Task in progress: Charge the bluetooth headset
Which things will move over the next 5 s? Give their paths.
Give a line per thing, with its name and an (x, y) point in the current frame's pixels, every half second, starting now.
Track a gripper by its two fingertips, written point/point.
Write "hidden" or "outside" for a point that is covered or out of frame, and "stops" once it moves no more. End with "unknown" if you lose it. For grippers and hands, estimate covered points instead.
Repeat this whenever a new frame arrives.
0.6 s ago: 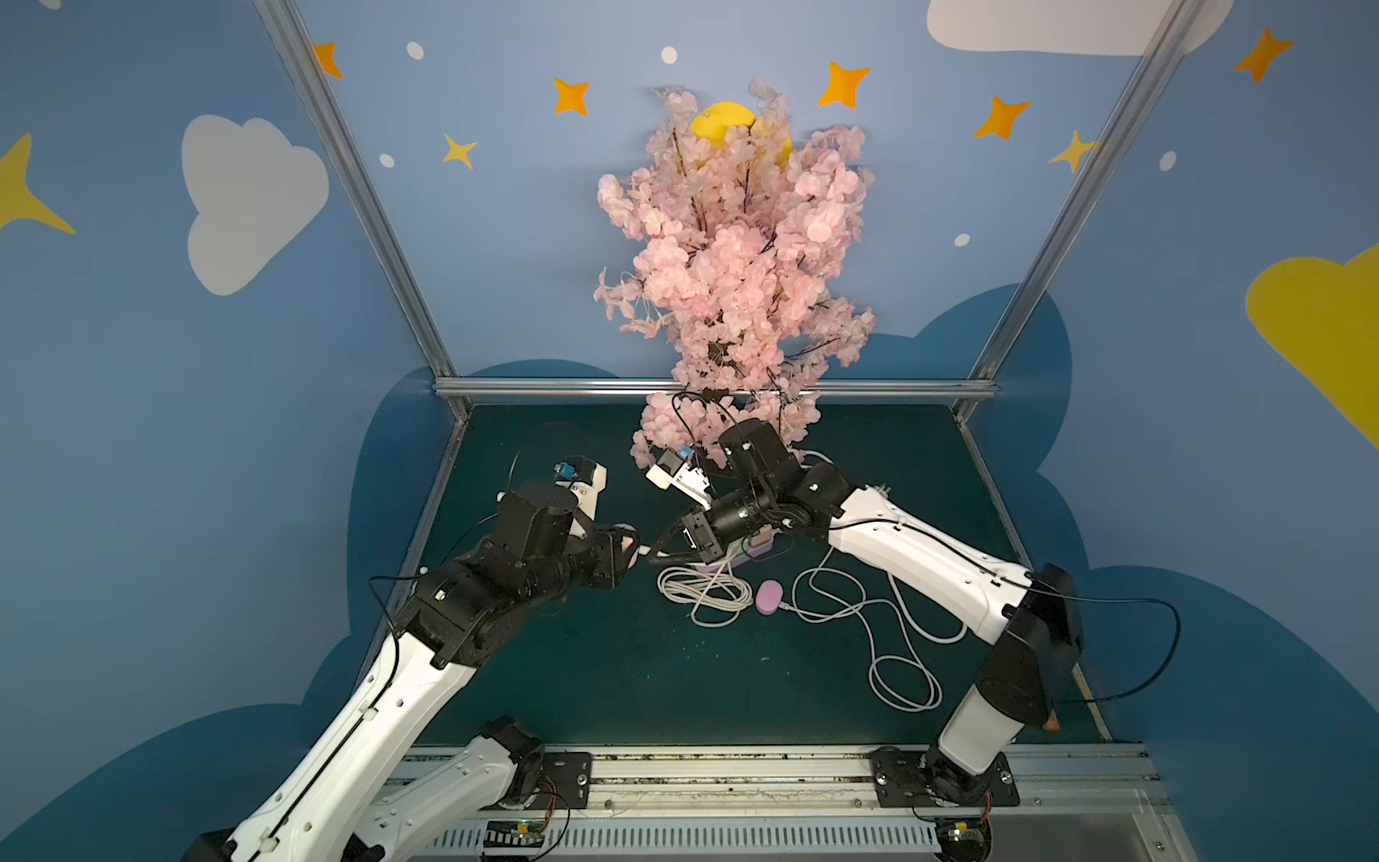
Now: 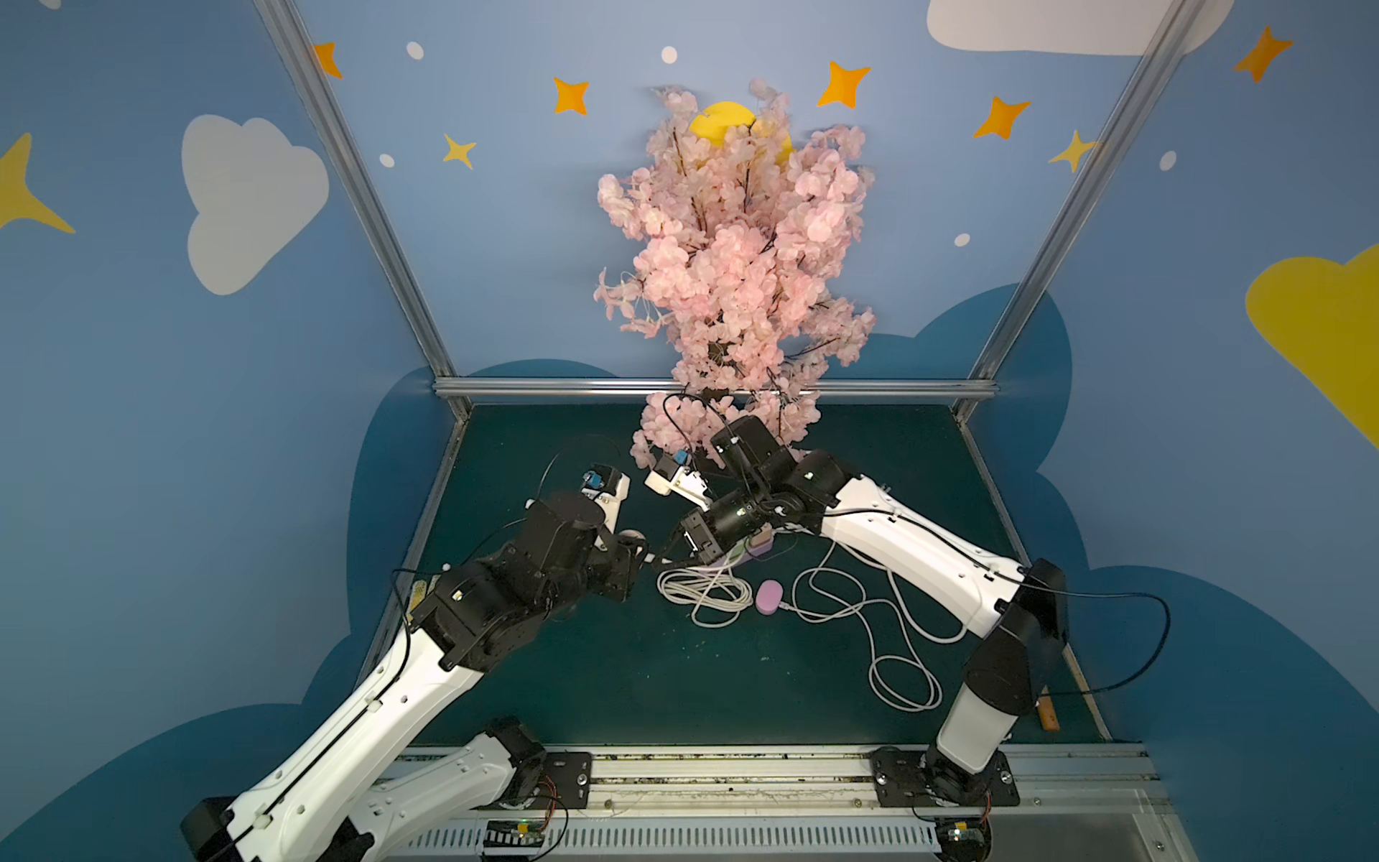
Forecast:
peach earbud charging case: (629, 550) (628, 553) (627, 557) (629, 566) (636, 563) hidden (618, 623) (615, 630) stops
left gripper: (638, 567)/(640, 541) (635, 570)/(638, 543) (632, 572)/(636, 545) (634, 581)/(638, 553) (645, 581)/(648, 552) (642, 601)/(651, 574) (616, 625)/(637, 613) (605, 634)/(630, 628) (596, 637)/(631, 631) (605, 591)/(619, 573) (565, 562)/(573, 544)
right gripper: (653, 554)/(657, 560) (650, 556)/(654, 562) (647, 558)/(652, 564) (646, 564)/(651, 570) (642, 577)/(649, 585) (668, 557)/(673, 571) (725, 539)/(734, 558) (749, 537)/(758, 558) (757, 535)/(766, 556) (767, 534)/(776, 556) (828, 540)/(831, 559)

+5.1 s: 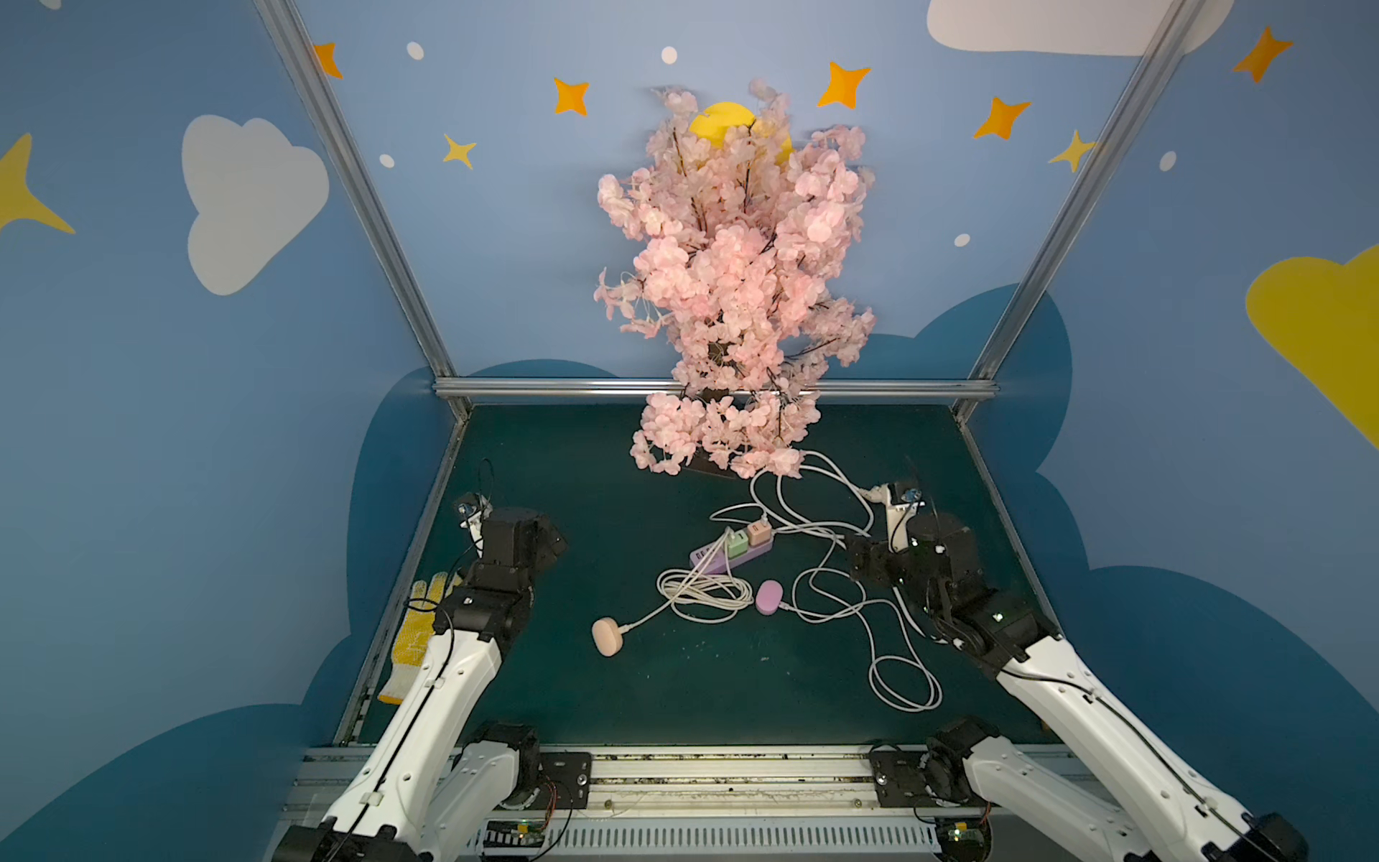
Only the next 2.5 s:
right gripper: (842, 541)/(845, 560) (860, 557)/(861, 575) (870, 561)/(870, 578) (872, 553)/(870, 571) (874, 547)/(873, 565) (873, 534)/(873, 552)

